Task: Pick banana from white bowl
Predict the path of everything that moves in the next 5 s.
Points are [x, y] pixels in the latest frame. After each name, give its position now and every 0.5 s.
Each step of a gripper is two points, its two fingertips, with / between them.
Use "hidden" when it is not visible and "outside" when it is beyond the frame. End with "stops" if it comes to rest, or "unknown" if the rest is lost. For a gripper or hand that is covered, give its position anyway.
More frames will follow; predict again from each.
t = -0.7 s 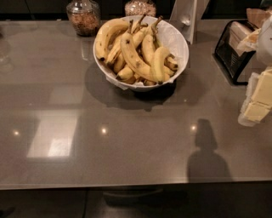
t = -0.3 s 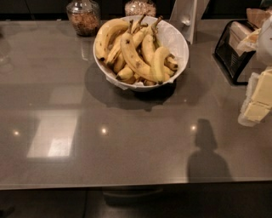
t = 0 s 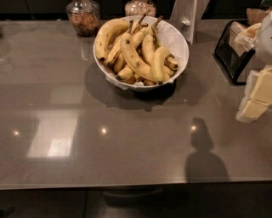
robot gripper: [235, 40]/[241, 120] [213, 24]/[229, 106] [199, 18]/[223, 98] [188, 16]/[221, 94] [176, 12]/[216, 87] [158, 10]/[207, 78] [144, 23]/[194, 69] [145, 40]/[180, 62] [147, 46]/[174, 59] [144, 47]/[173, 59] [143, 48]/[171, 60]

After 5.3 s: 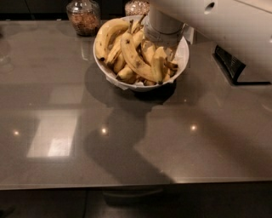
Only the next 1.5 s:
robot gripper: [144, 49]/[170, 60] [150, 52]/[169, 60] [153, 53]/[169, 60] [156, 52]/[173, 59]

